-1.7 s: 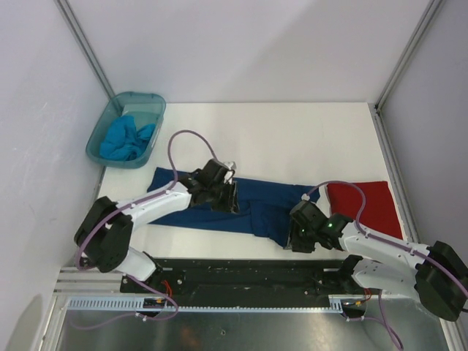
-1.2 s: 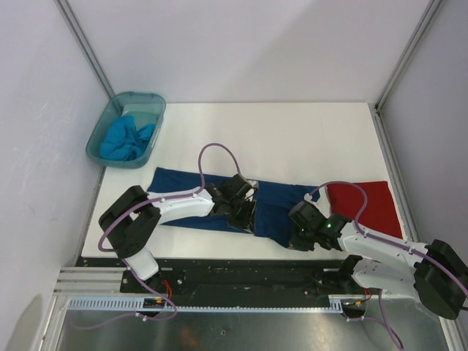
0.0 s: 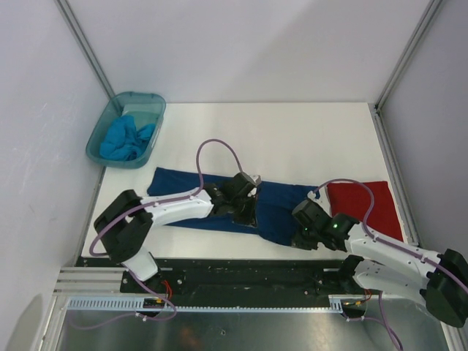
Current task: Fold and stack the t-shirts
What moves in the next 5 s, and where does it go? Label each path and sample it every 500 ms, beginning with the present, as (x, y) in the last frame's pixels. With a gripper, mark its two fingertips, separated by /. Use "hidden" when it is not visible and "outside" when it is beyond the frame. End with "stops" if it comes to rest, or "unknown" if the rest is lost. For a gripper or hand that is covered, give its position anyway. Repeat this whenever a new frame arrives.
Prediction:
robot's left gripper: (256, 225)/(256, 225) (246, 219)/(246, 219) (243, 219)/(243, 219) (244, 222)/(244, 222) (242, 221)/(242, 221) (240, 223)/(240, 223) (245, 215)/(245, 215) (250, 198)/(260, 197) (244, 200)/(253, 199) (243, 204)/(247, 204) (257, 195)/(262, 196)
robot's right gripper: (291, 245)/(291, 245) (285, 244)/(285, 244) (285, 227)/(285, 227) (291, 216)/(291, 216) (279, 228)/(279, 228) (275, 228)/(275, 228) (290, 213)/(290, 213) (297, 202)/(297, 202) (301, 197)/(302, 198) (301, 199)/(302, 199) (293, 200)/(294, 200)

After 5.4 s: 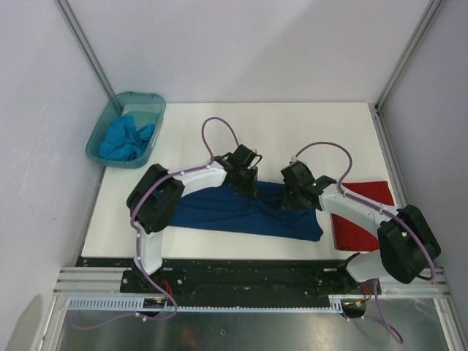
robot's left gripper: (251, 196)/(256, 196) (250, 196)/(253, 196) (248, 192)/(253, 192) (265, 191)/(268, 191) (261, 193)/(265, 193) (255, 182)/(265, 181) (254, 183)/(261, 183) (260, 191)/(263, 192) (257, 199)/(262, 200) (252, 183)/(259, 183) (236, 182)/(242, 182)
robot's right gripper: (283, 207)/(286, 208) (287, 202)/(290, 203) (285, 198)/(294, 201) (285, 200)/(288, 201) (291, 221)/(293, 221) (292, 220)/(294, 220) (295, 218)/(299, 219) (297, 226)/(308, 233) (294, 225)/(308, 237) (298, 223)/(310, 240) (297, 210)/(308, 225)

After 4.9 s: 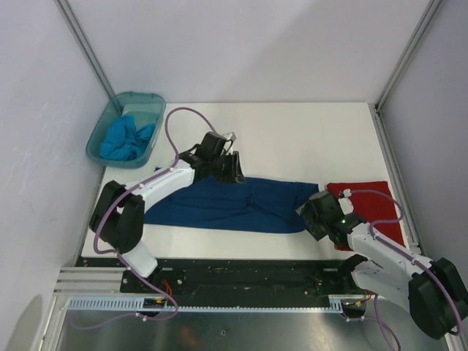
navy blue t-shirt: (233, 203) (232, 199) (235, 195) (236, 193) (236, 193) (236, 193) (239, 185) (254, 168) (257, 165) stops
robot's left gripper: (238, 181)/(245, 181) (227, 184)/(234, 183) (223, 191)/(230, 191) (219, 191)/(226, 190) (219, 191)/(226, 191) (219, 190)/(226, 190) (219, 190)/(226, 190) (216, 202)/(223, 201) (215, 211)/(223, 211) (216, 204)/(223, 204) (218, 206)/(221, 206)
robot's right gripper: (297, 212)/(308, 228) (309, 191)/(315, 200) (306, 155)/(309, 159) (308, 143)/(313, 147) (292, 176)/(300, 181) (290, 185)/(298, 190) (291, 159)/(299, 164) (299, 131)/(308, 135) stops

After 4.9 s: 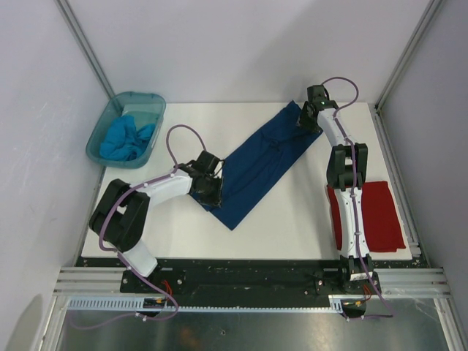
navy blue t-shirt: (257, 165) (257, 165) (257, 165) (257, 165) (257, 165) (257, 164) (258, 164) (258, 164) (260, 164) (268, 168) (274, 175)
robot's left gripper: (217, 206)/(221, 206) (219, 207)/(219, 207) (215, 206)/(220, 207) (216, 207)/(218, 208) (216, 206)/(216, 206) (211, 208)/(211, 208) (206, 208)/(216, 208) (227, 215)/(233, 217) (233, 222)/(234, 223) (254, 229)/(254, 229) (277, 242)/(283, 245)
robot's right gripper: (301, 129)/(311, 133) (301, 129)/(311, 132) (301, 129)/(311, 132) (302, 128)/(311, 132) (302, 128)/(311, 132) (302, 128)/(311, 132) (301, 127)/(312, 132) (303, 129)/(315, 134) (308, 133)/(320, 140) (314, 147)/(326, 154) (317, 166)/(329, 175)

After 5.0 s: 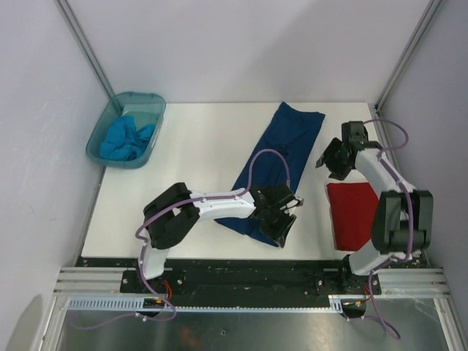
navy blue t-shirt: (274, 175) (274, 175) (274, 175) (274, 175) (274, 175) (275, 175) (282, 178) stops
robot's left gripper: (277, 242)/(283, 245) (230, 207)/(236, 208) (235, 223)/(238, 224) (244, 234)/(246, 235) (248, 237)/(250, 237) (247, 226)/(251, 227) (227, 225)/(235, 226) (235, 236)/(243, 237) (238, 237)/(246, 238) (236, 234)/(245, 235) (243, 236)/(244, 236)
robot's right gripper: (317, 167)/(329, 175) (288, 210)/(297, 215) (281, 237)/(286, 240) (278, 244)/(284, 247) (276, 242)/(282, 246) (275, 242)/(275, 242) (299, 247)/(299, 247) stops

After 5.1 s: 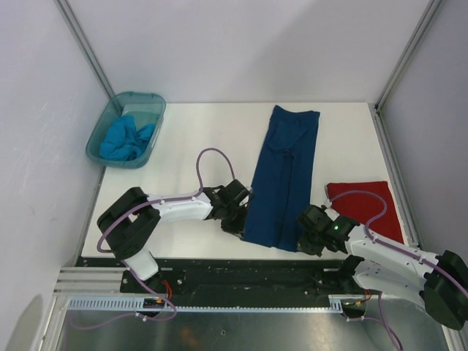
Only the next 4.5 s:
navy blue t-shirt: (283, 179) (282, 184) (284, 174) (286, 165) (287, 159) stops
robot's left gripper: (243, 237)/(243, 237) (243, 232)/(243, 232) (266, 185)/(266, 185) (265, 165)/(265, 165) (267, 157)/(267, 157) (253, 154)/(266, 152) (248, 166)/(251, 165) (243, 182)/(247, 181) (247, 187)/(254, 185) (249, 186)/(255, 185)
robot's right gripper: (299, 249)/(299, 249) (296, 246)/(296, 246) (304, 200)/(304, 200) (306, 177)/(306, 177) (310, 169)/(310, 169) (307, 151)/(315, 157) (293, 161)/(294, 161) (290, 159)/(290, 159) (292, 157)/(293, 157) (279, 152)/(280, 153)

